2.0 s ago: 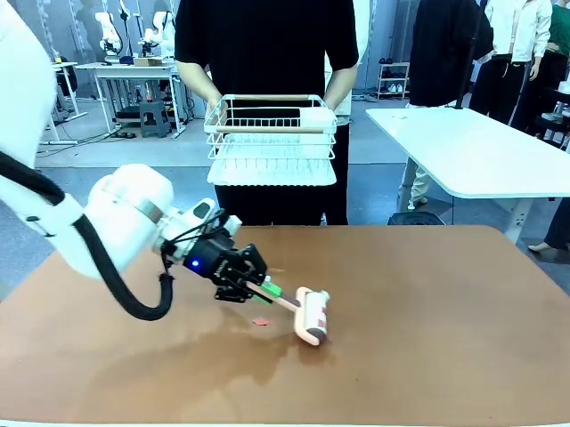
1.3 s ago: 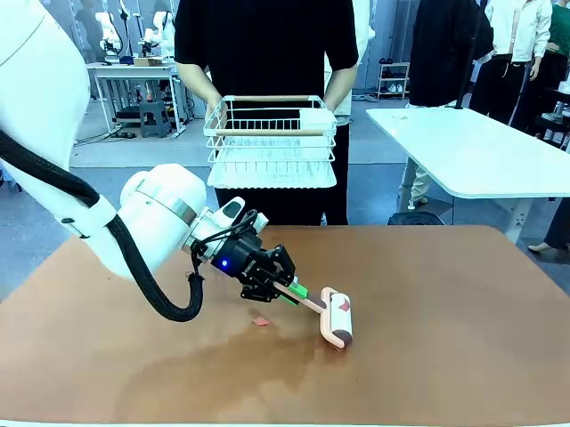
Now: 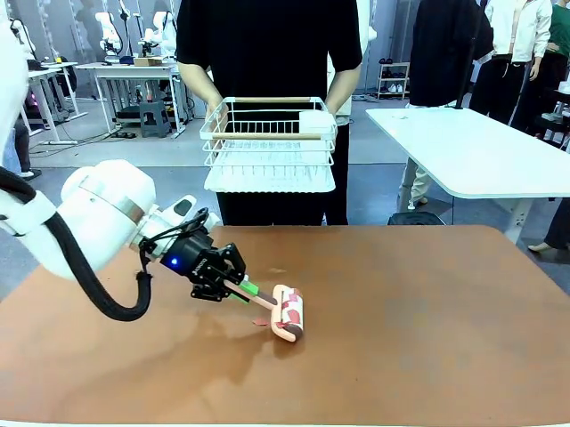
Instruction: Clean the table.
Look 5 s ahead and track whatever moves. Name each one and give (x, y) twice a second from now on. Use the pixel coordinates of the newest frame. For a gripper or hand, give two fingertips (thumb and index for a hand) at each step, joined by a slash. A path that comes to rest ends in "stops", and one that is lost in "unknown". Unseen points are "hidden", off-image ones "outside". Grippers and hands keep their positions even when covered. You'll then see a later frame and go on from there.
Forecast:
pink lint roller: (277, 308) (248, 308) (219, 308) (182, 302) (156, 275) (134, 255) (111, 234) (107, 231) (108, 232) (107, 229) (104, 220)
white wire dish rack: (269, 146) (271, 146) (273, 147) (273, 149) (274, 150) (275, 151) (275, 152) (280, 155) (285, 159) (289, 160) (291, 159)
red paper scrap: (261, 321) (254, 313) (237, 305) hidden hidden hidden hidden hidden hidden hidden hidden
hand on the left: (223, 114)/(216, 133) (224, 114)/(218, 133) (225, 114)/(220, 133) (226, 115)/(220, 135) (226, 116)/(221, 135) (226, 116)/(221, 136) (226, 116)/(221, 137) (229, 119)/(223, 140) (233, 122)/(226, 144) (236, 123)/(229, 145) (238, 120)/(230, 143)
hand on the right: (323, 114)/(327, 133) (325, 114)/(328, 134) (326, 115)/(330, 134) (326, 116)/(330, 135) (327, 117)/(331, 136) (328, 117)/(332, 137) (329, 117)/(332, 138) (332, 120)/(336, 140) (337, 122)/(341, 143) (340, 123)/(344, 144) (342, 122)/(346, 143)
robot's left gripper: (255, 295)/(250, 301) (220, 295)/(214, 302) (198, 294)/(192, 300) (159, 290)/(152, 296) (137, 259)/(130, 265) (116, 252)/(108, 257) (90, 213)/(81, 216) (93, 208)/(84, 210) (93, 208)/(83, 210) (92, 207)/(82, 210) (85, 191)/(75, 192)

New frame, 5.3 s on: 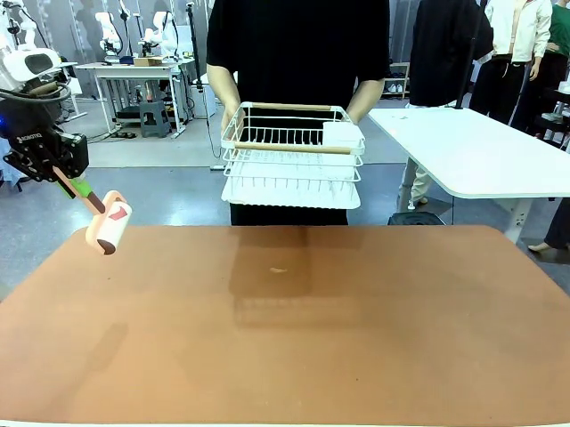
white wire dish rack: (292, 157) (284, 157) (274, 170) (269, 217) (272, 245) (274, 273) stops
hand on the left: (240, 118)/(232, 141) (233, 119)/(225, 142) (222, 133)/(216, 155) (208, 150)/(199, 182) (209, 177)/(199, 204) (211, 203)/(200, 226) (224, 201)/(216, 220) (237, 200)/(231, 215) (241, 199)/(235, 213) (242, 200)/(236, 213) (236, 199)/(230, 212)
hand on the right: (343, 122)/(346, 142) (336, 120)/(340, 141) (330, 133)/(336, 154) (318, 156)/(332, 182) (329, 180)/(343, 207) (339, 204)/(354, 232) (344, 203)/(352, 227) (348, 203)/(351, 221) (349, 204)/(350, 220) (343, 204)/(345, 219) (331, 201)/(334, 217)

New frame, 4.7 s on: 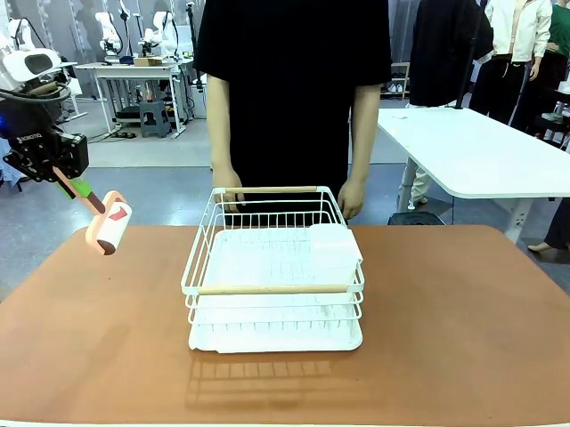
pink lint roller: (102, 215) (101, 222) (101, 229) (105, 234) (117, 244) (126, 253) (133, 259) (133, 265) stops
hand on the left: (243, 200)/(238, 213) (231, 198)/(224, 212) (219, 196)/(210, 210) (212, 197)/(203, 212) (215, 196)/(205, 211) (218, 196)/(207, 212) (219, 197)/(208, 213) (216, 197)/(205, 213) (213, 198)/(203, 214) stops
hand on the right: (339, 203)/(343, 218) (326, 200)/(327, 217) (312, 197)/(312, 216) (310, 196)/(310, 214) (310, 196)/(310, 215) (313, 196)/(313, 216) (317, 197)/(317, 216) (314, 197)/(315, 216) (311, 197)/(312, 215) (307, 196)/(307, 215) (304, 196)/(305, 214)
robot's left gripper: (86, 194)/(76, 196) (86, 194)/(76, 196) (89, 211)/(79, 215) (97, 212)/(88, 218) (113, 225)/(108, 232) (122, 235)/(118, 242) (127, 239)/(118, 257) (119, 228)/(96, 261) (110, 235)/(75, 265) (102, 243)/(54, 264) (79, 257)/(35, 256)

